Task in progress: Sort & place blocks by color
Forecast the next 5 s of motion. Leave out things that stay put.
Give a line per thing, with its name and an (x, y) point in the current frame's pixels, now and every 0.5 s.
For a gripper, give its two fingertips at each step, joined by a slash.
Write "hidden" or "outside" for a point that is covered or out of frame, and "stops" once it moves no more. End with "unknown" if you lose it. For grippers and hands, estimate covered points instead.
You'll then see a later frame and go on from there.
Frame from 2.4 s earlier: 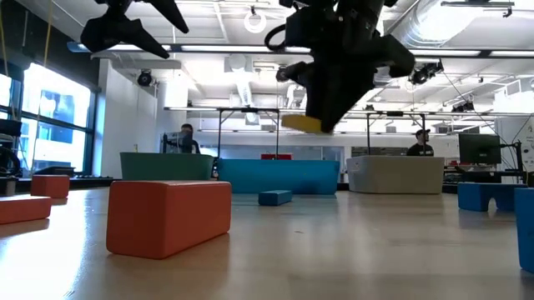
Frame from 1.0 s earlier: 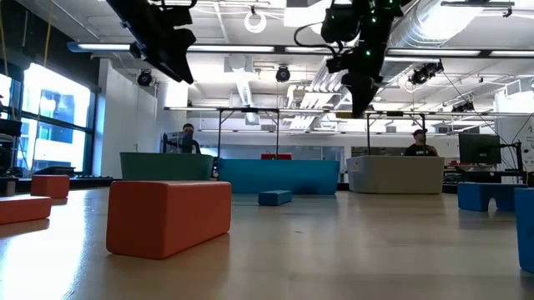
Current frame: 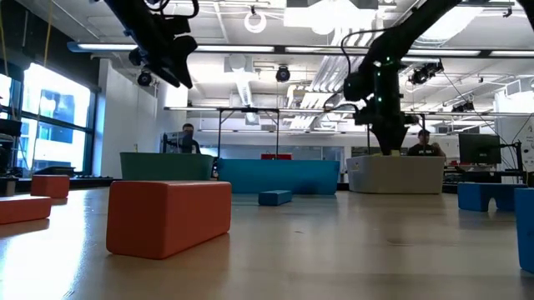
flat red block: (22, 209) (22, 209) (22, 209) (22, 209) (22, 209) (22, 209) (22, 209) (22, 209) (12, 209) (97, 172) (182, 134)
robot's left gripper: (179, 86)/(190, 87) (181, 89)/(193, 88) (187, 91)/(199, 84) (172, 96)/(185, 86) (134, 98)/(155, 85) (80, 125)/(112, 115) (31, 166)/(76, 156) outside/(45, 204) outside (88, 180)/(101, 181) (192, 128)/(200, 127)
robot's right gripper: (388, 157)/(392, 157) (390, 163)/(401, 161) (382, 148)/(396, 147) (368, 135)/(382, 135) (361, 133)/(372, 133) (357, 132)/(366, 132) (355, 132)/(364, 132) (352, 131)/(360, 131) (348, 130)/(356, 131) (341, 128)/(350, 131) (340, 128)/(351, 131)

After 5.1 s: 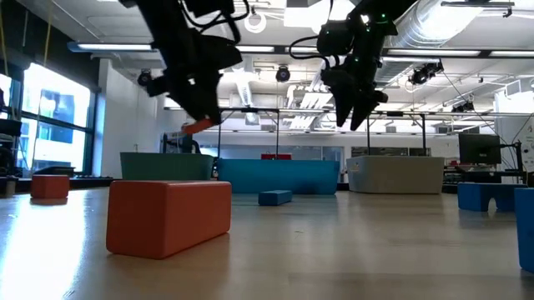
flat red block: (199, 127) (232, 125) (239, 138) (244, 148) hidden hidden hidden hidden hidden hidden hidden
blue arch block: (491, 197) (491, 197) (491, 197) (491, 197) (491, 197) (491, 197) (491, 197) (491, 197) (491, 197) (485, 197) (425, 160)
robot's left gripper: (206, 125)/(214, 124) (239, 117)/(245, 114) (246, 135)/(251, 133) (251, 142)/(257, 141) (253, 142)/(262, 139) (245, 125)/(253, 118) (246, 79)/(254, 64) (247, 67)/(256, 48) (243, 68)/(254, 50) stops
robot's right gripper: (340, 128)/(352, 131) (333, 125)/(349, 130) (323, 116)/(341, 124) (353, 112)/(369, 121) (407, 108)/(404, 117) (446, 98)/(424, 110) (492, 112)/(454, 120) outside/(489, 168) outside/(490, 199) (508, 204)/(490, 202) (458, 178)/(445, 178)

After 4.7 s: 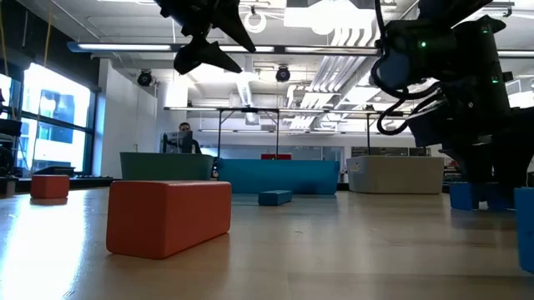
blue arch block: (482, 197) (386, 135) (317, 73) (294, 58) (281, 49) (273, 41) (270, 36) (269, 33) (268, 32) (268, 34) (247, 68)
robot's left gripper: (241, 70)/(253, 52) (240, 75)/(253, 58) (240, 80)/(247, 63) (250, 65)/(249, 52) (260, 50)/(259, 35) (260, 50)/(259, 34) (266, 34)/(264, 13) (266, 34)/(264, 14) (268, 26)/(266, 14) (267, 26)/(265, 17) (255, 58)/(255, 53)
robot's right gripper: (508, 204)/(491, 202) (406, 146)/(399, 148) (322, 80)/(323, 86) (296, 66)/(299, 72) (280, 58)/(283, 64) (271, 47)/(274, 54) (270, 40)/(272, 49) (267, 38)/(270, 46) (264, 34)/(267, 43) (264, 35)/(267, 43) (263, 36)/(273, 56)

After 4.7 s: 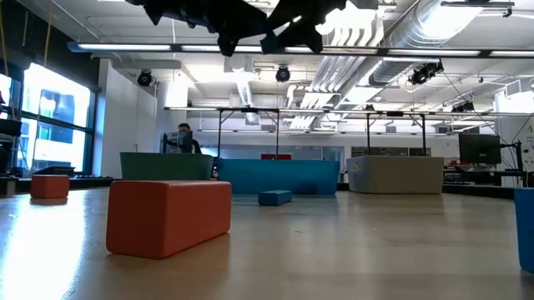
blue arch block: (268, 36) (234, 90) (189, 137) hidden hidden hidden hidden hidden hidden hidden hidden
robot's left gripper: (266, 28)/(265, 20) (238, 82)/(240, 79) (197, 123)/(201, 123) (184, 152)/(190, 152) (178, 155)/(188, 155) (189, 130)/(198, 125) (185, 101)/(192, 90) (176, 92)/(188, 78) (148, 86)/(163, 70) (134, 77)/(151, 59) (134, 77)/(152, 59)
robot's right gripper: (263, 33)/(268, 47) (266, 44)/(275, 61) (275, 60)/(284, 72) (280, 65)/(290, 77) (277, 59)/(285, 73) (266, 35)/(271, 55) (255, 21)/(253, 43) (243, 15)/(228, 35) (242, 23)/(208, 35) (245, 80)/(190, 70) (232, 117)/(168, 97)

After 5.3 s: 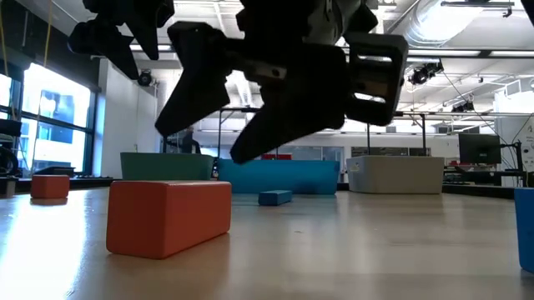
large red block: (169, 217) (168, 217) (167, 217) (177, 194) (209, 160) (246, 128) (275, 145) (285, 155) hidden hidden hidden
robot's left gripper: (136, 78)/(153, 60) (136, 78)/(153, 60) (140, 78)/(155, 62) (129, 91)/(144, 84) (125, 96)/(138, 94) (130, 100)/(138, 100) (131, 103)/(135, 102) (121, 99)/(121, 91) (78, 80)/(62, 63) outside outside
robot's right gripper: (235, 156)/(165, 131) (234, 231)/(157, 199) (208, 236)/(182, 228) (199, 213)/(186, 207) (213, 152)/(211, 149) (248, 134)/(251, 132) (275, 145)/(281, 146) (286, 159)/(293, 161) (284, 157)/(294, 161) (274, 146)/(284, 152) (256, 119)/(265, 127)

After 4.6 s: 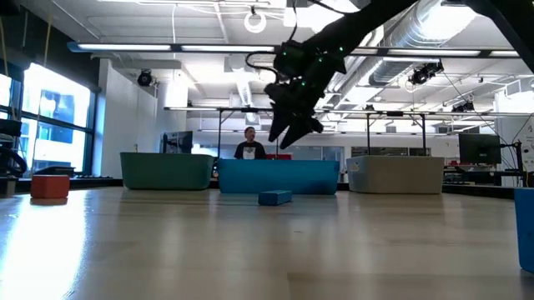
yellow arch block: hidden hidden hidden hidden hidden (93, 67) (159, 81) (189, 81) (214, 77) (226, 69) (228, 68)
robot's left gripper: outside outside outside outside outside (83, 88)/(68, 81) (157, 91)/(151, 88) (185, 100)/(183, 97) (215, 85)/(214, 82) (226, 78)/(225, 75) (229, 75)/(229, 72)
robot's right gripper: (271, 143)/(281, 149) (252, 110)/(261, 119) (238, 76)/(247, 87) (245, 81)/(254, 92) (242, 71)/(250, 86) (252, 77)/(257, 90) (245, 71)/(250, 87) (227, 54)/(225, 65) (221, 52)/(222, 63) (229, 65)/(231, 73) (229, 65)/(230, 70)

